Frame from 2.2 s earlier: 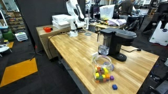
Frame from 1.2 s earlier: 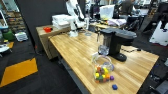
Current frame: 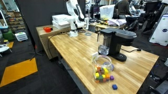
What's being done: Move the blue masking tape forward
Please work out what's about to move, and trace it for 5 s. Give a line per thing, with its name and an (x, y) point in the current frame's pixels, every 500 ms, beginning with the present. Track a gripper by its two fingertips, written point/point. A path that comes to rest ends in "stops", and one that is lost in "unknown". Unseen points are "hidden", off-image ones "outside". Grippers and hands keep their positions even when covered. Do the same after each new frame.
gripper: (147, 27)/(140, 29) (144, 27)/(137, 29) (143, 28)/(136, 30) (137, 30)/(128, 30) (130, 34)/(120, 34) (130, 34)/(120, 34) (127, 37)/(117, 38) (126, 43)/(116, 44) (126, 43)/(116, 44) (124, 44)/(113, 44) (124, 49)/(113, 48)

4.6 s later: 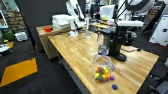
gripper: (124, 45)/(113, 44) (124, 50)/(113, 50) (125, 55)/(114, 56) (124, 55)/(114, 55) (122, 57)/(112, 57) (120, 60)/(110, 60) (120, 61)/(110, 60) (119, 61)/(109, 60) (118, 63)/(109, 62) (120, 66)/(110, 65) (120, 68)/(111, 66)

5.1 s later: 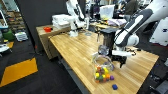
blue masking tape roll: (108, 67) (108, 67) (108, 66) (109, 65) (113, 65) (117, 66) (120, 67) (127, 70) (127, 66) (127, 66) (126, 64)
gripper: (120, 68)/(111, 66) (118, 67)/(110, 66) (116, 67)/(112, 67) (114, 66)/(112, 66) (116, 65)/(115, 65) (123, 67)/(121, 66) (127, 69)/(125, 69) (135, 72)/(133, 71) (134, 69)/(132, 68) (133, 69)/(131, 68) (132, 69)/(130, 68)

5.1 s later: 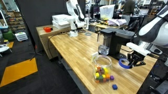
blue masking tape roll: (125, 63) (125, 63) (125, 63) (129, 65) (131, 67) (133, 68) (134, 68) (132, 66) (132, 69) (131, 70) (131, 70)
gripper: (131, 68)/(129, 67) (130, 67)/(129, 66) (130, 67)/(129, 66) (133, 70)/(132, 68) (134, 71)/(133, 70) (134, 71)/(134, 70) (135, 72)/(134, 71) (132, 70)/(132, 69) (133, 74)/(133, 73) (132, 75)/(132, 72) (133, 76)/(132, 71)

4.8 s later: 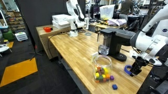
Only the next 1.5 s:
gripper: (132, 76)/(131, 72) (132, 74)/(131, 68) (131, 69)/(128, 63) (132, 69)/(129, 63)

